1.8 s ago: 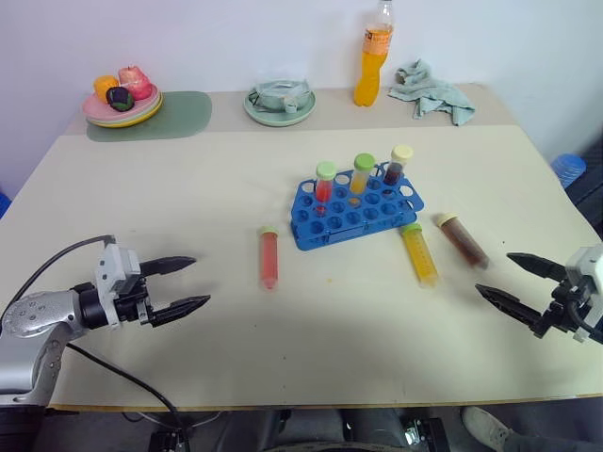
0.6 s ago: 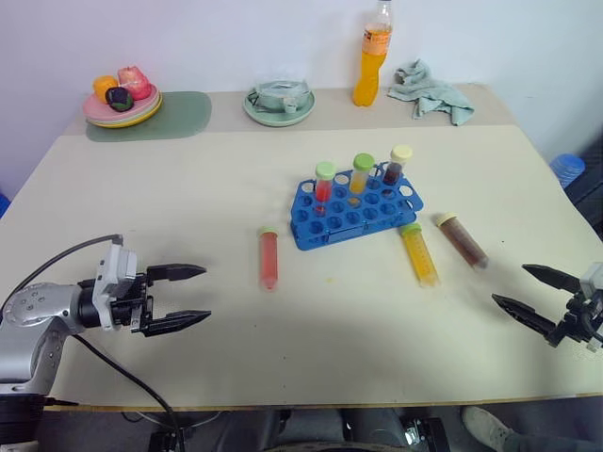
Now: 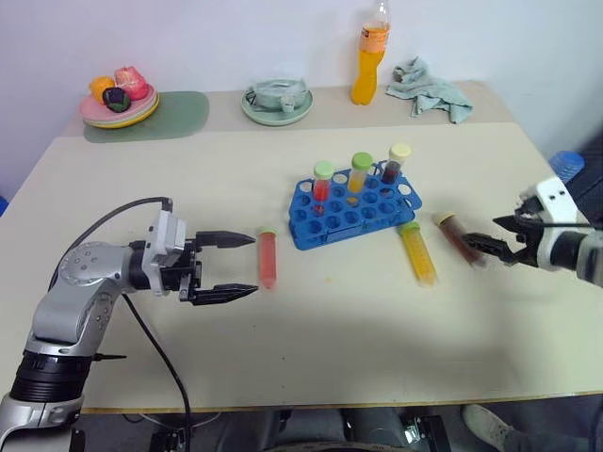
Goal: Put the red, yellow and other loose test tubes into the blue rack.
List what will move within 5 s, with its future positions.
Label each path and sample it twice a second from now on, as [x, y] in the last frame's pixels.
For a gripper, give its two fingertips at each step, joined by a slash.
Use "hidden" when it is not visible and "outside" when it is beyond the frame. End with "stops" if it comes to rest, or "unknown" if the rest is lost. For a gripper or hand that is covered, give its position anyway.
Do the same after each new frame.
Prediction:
brown test tube with cream cap: [460, 240] [460, 239] [461, 240] [465, 236] [463, 232] [417, 188] [407, 169] [401, 170] [405, 172] [407, 175] [408, 182]
left gripper: [256, 241]/[259, 288] [256, 247]/[261, 294] [256, 248]/[262, 295] [254, 249]/[261, 296] [254, 251]/[262, 298] [256, 248]/[265, 295] [256, 240]/[266, 287] [256, 238]/[266, 285] [255, 234]/[268, 279] [257, 226]/[273, 269] [258, 224]/[276, 265]
right gripper: [462, 237]/[492, 220] [451, 242]/[481, 226] [446, 240]/[474, 225] [453, 239]/[471, 227] [451, 236]/[466, 223] [404, 194]/[423, 182] [393, 170]/[415, 166] [387, 170]/[409, 166] [390, 173]/[413, 169] [392, 177]/[415, 173] [384, 185]/[421, 176]

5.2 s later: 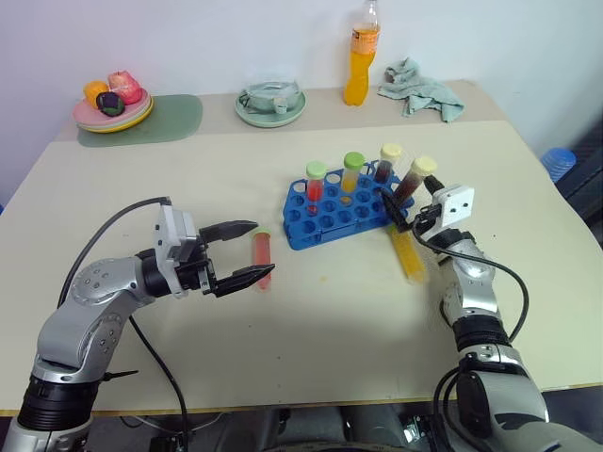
brown test tube with cream cap: [410, 185] [402, 193] [404, 192] [407, 194] [407, 196] [410, 197] [408, 196] [408, 196] [403, 196] [399, 195] [397, 195]
yellow test tube with green cap: [407, 251] [410, 252] [413, 252] [416, 253] [417, 254] [414, 253] [376, 235] [369, 194] [366, 185] stops
right gripper: [380, 188]/[426, 176] [413, 189]/[455, 162] [408, 224]/[442, 214] [393, 242]/[425, 236] [391, 248]/[420, 240] [398, 249]/[416, 238] [361, 234]/[379, 220] [355, 186]/[377, 179] [353, 176]/[375, 170] [349, 175]/[370, 170] [349, 179]/[371, 176]

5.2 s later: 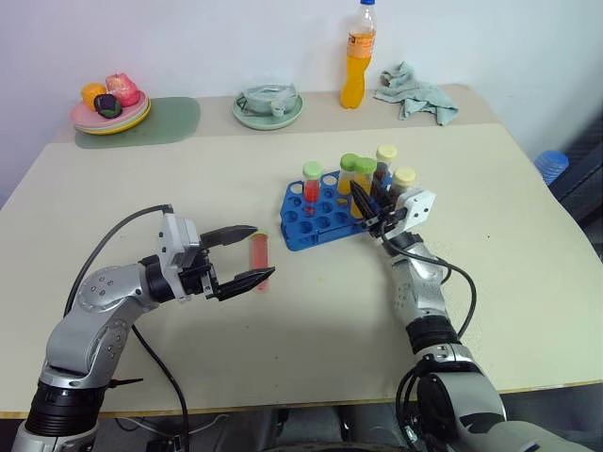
brown test tube with cream cap: [397, 195] [398, 195] [399, 196] [400, 196] [403, 196] [404, 196] [408, 197] [411, 198] stops
yellow test tube with green cap: [362, 188] [364, 193] [365, 198] [366, 203] [368, 204] [369, 205] [372, 205] stops
red test tube with light green cap: [259, 261] [260, 261] [260, 260] [261, 260] [263, 259] [262, 259] [259, 259] [247, 261] [274, 215] [300, 176] [315, 179]
left gripper: [258, 229]/[276, 268] [260, 224]/[271, 255] [263, 219]/[266, 238] [266, 214]/[260, 220] [278, 225]/[263, 232] [281, 233]/[262, 240] [272, 235]/[260, 241] [260, 241]/[248, 245] [287, 196]/[274, 196] [312, 161]/[298, 155] [327, 168]/[313, 159]
right gripper: [350, 181]/[371, 178] [363, 201]/[383, 185] [377, 224]/[396, 193] [392, 248]/[410, 201] [386, 248]/[404, 201] [381, 248]/[399, 202] [379, 250]/[397, 205] [378, 246]/[397, 202] [378, 241]/[397, 196] [394, 239]/[425, 198] [404, 253]/[437, 213]

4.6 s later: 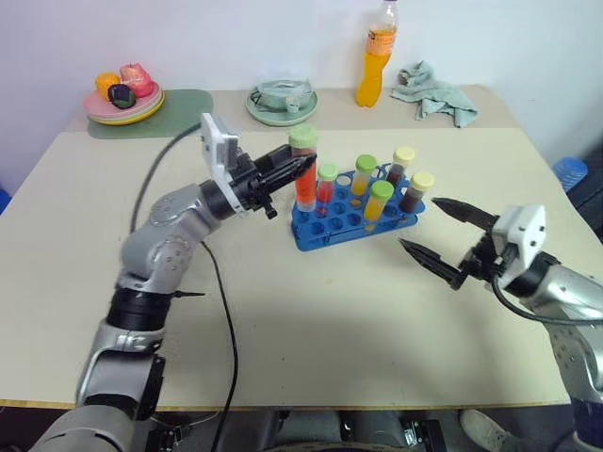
red test tube with light green cap: [304, 169] [318, 181] [331, 193] [340, 200] stops
left gripper: [317, 155]/[302, 148] [330, 171]/[316, 162] [343, 186]/[329, 176] [353, 195]/[338, 185] [358, 196]/[343, 186] [360, 196]/[346, 185] [359, 194]/[344, 184] stops
right gripper: [399, 239]/[432, 199] [405, 256]/[439, 217] [412, 273]/[446, 235] [415, 282]/[449, 245] [413, 279]/[448, 241] [411, 276]/[446, 238] [408, 276]/[441, 238] [406, 273]/[439, 234] [406, 275]/[440, 237] stops

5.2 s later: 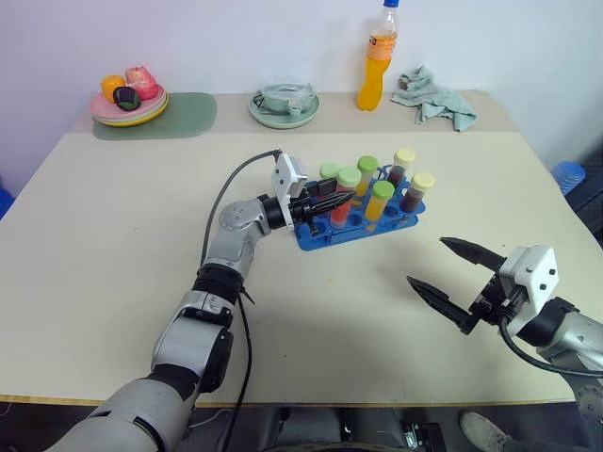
red test tube with light green cap: [343, 198] [343, 198] [349, 202] [349, 202] [348, 202] [347, 200] [346, 200] [344, 200] [342, 199] [339, 201] [331, 212]
left gripper: [356, 192]/[342, 183] [356, 192]/[342, 183] [363, 197]/[349, 186] [364, 198]/[349, 187] [361, 197]/[347, 186] [360, 194]/[346, 185] [358, 193]/[344, 184] [356, 193]/[342, 184] [354, 193]/[340, 184] [350, 196]/[336, 187] [341, 211]/[327, 199]

